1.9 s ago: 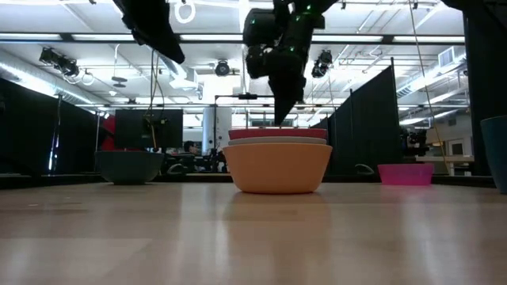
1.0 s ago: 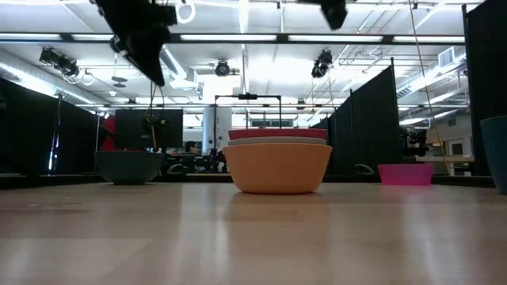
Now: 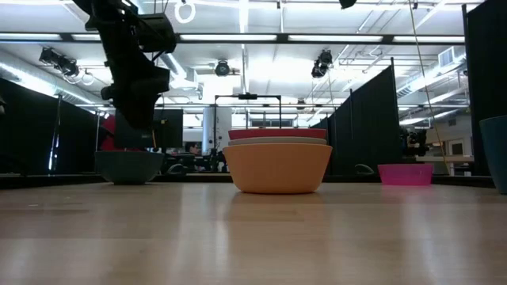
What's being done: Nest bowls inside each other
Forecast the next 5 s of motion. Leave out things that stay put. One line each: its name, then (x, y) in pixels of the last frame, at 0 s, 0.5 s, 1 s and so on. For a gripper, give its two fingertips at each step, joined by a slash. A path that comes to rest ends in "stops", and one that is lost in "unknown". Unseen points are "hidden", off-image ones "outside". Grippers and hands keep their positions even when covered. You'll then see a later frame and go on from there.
dark green bowl: (129, 168) (129, 168) (150, 143) (201, 82) (245, 38) (260, 67) (274, 96) (276, 113) (274, 128) (263, 125) (260, 118)
orange bowl: (277, 168) (277, 168) (277, 168) (277, 168) (277, 168) (277, 168) (277, 168) (277, 168) (277, 168) (267, 168) (267, 168)
grey bowl: (277, 160) (277, 160) (277, 160) (277, 160) (277, 160) (277, 160) (277, 160) (277, 159) (275, 160) (263, 158) (263, 159)
red bowl: (277, 152) (277, 152) (277, 152) (277, 152) (277, 152) (277, 152) (277, 152) (277, 149) (275, 147) (263, 144) (263, 145)
robot's left gripper: (140, 129)/(151, 131) (130, 151)/(139, 156) (130, 164)/(131, 164) (193, 107)/(193, 107) (240, 30)/(240, 30) (252, 74)/(252, 74) (261, 89)/(261, 89) (264, 114)/(264, 114) (261, 129)/(261, 129) (252, 120)/(252, 120) (246, 104)/(246, 104)

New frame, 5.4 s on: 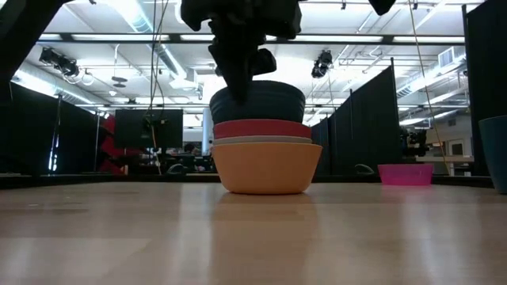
dark green bowl: (257, 112) (265, 108) (265, 127) (266, 130) stops
robot's left gripper: (242, 104)/(242, 104) (250, 102)/(250, 102) (250, 122)/(250, 122) (254, 132)/(253, 132) (258, 122)/(253, 120) (264, 82)/(260, 79) (252, 41)/(252, 38) (230, 38)/(230, 35) stops
robot's right gripper: outside outside outside outside outside outside (361, 26)/(361, 26) (378, 77)/(378, 77) (376, 115)/(380, 117) (386, 142)/(395, 145) (397, 158)/(405, 159)

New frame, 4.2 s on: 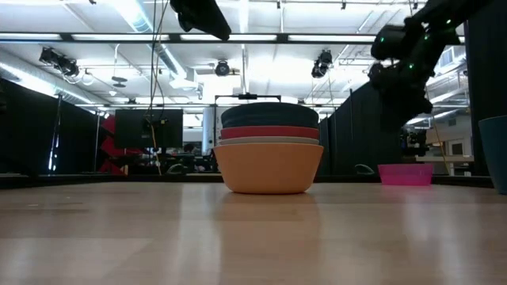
small pink bowl: (406, 174) (406, 174) (407, 174) (408, 174) (407, 162) (345, 90) (302, 66) (278, 87) (274, 116) hidden hidden
robot's right gripper: (379, 127)/(386, 129) (390, 149)/(397, 150) (400, 164)/(407, 164) (407, 171)/(409, 171) (389, 151)/(389, 151) (341, 76)/(341, 76) (307, 56)/(307, 56) (286, 75)/(286, 75) (284, 103)/(284, 103) (288, 122)/(288, 122) (282, 112)/(281, 114)

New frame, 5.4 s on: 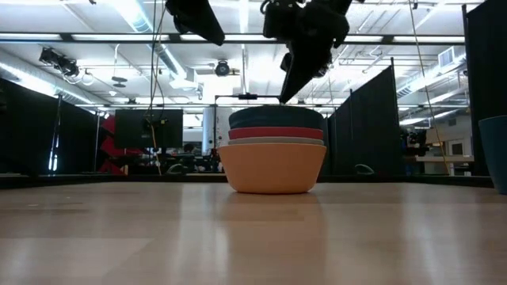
dark teal cup: (502, 154) (502, 154) (502, 154) (502, 154) (502, 154) (502, 154) (485, 149) (457, 142) (423, 129) (375, 108) (378, 131)
robot's left gripper: (223, 44)/(224, 40) (221, 45)/(222, 42) (220, 46)/(221, 43) (220, 46)/(221, 43) (220, 46)/(221, 43) (220, 46)/(221, 42) (220, 46)/(221, 42) (211, 44)/(211, 40) (192, 38)/(192, 35) stops
robot's right gripper: (286, 98)/(283, 102) (329, 64)/(329, 66) (386, 60)/(385, 65) (453, 83)/(453, 88) (496, 98)/(496, 100) outside outside (497, 126)/(497, 126) (416, 99)/(416, 99) (380, 85)/(380, 85) (378, 104)/(378, 104)

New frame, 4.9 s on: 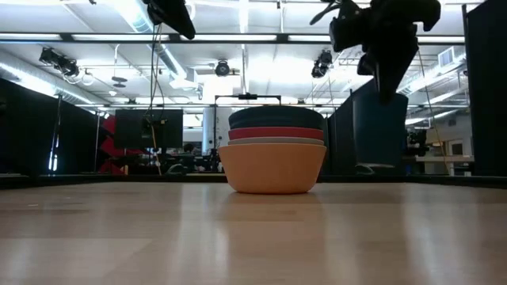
dark teal cup: (379, 129) (375, 139) (373, 149) (374, 151) stops
robot's left gripper: (194, 38)/(194, 35) (194, 38)/(194, 35) (194, 38)/(195, 35) (194, 38)/(195, 35) (194, 38)/(194, 35) (194, 38)/(195, 35) (194, 39)/(195, 35) (186, 43)/(186, 39) (79, 48)/(71, 32) outside outside
robot's right gripper: (383, 105)/(383, 105) (376, 105)/(376, 105) (376, 123)/(376, 123) (378, 123)/(378, 123) (378, 129)/(378, 129) (380, 130)/(379, 131) (387, 127)/(382, 130) (353, 67)/(351, 72) outside/(340, 4) stops

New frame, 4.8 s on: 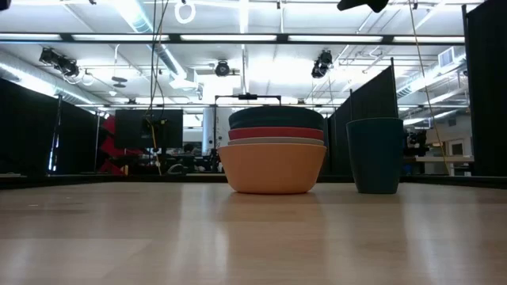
red cup: hidden hidden hidden hidden (109, 29) (145, 60) (163, 86) (169, 112) (172, 138) (174, 149) (174, 149)
robot's left gripper: outside outside outside outside (106, 26)/(106, 26) (151, 48)/(151, 48) (166, 81)/(166, 81) (183, 102)/(183, 102) (177, 127)/(177, 127) (176, 136)/(176, 136) (175, 136)/(175, 136)
robot's right gripper: outside/(339, 7) outside/(339, 7) outside/(339, 7) outside/(340, 6) outside/(343, 7) (349, 2)/(346, 10) (349, 3)/(346, 10) (351, 5)/(348, 12) stops

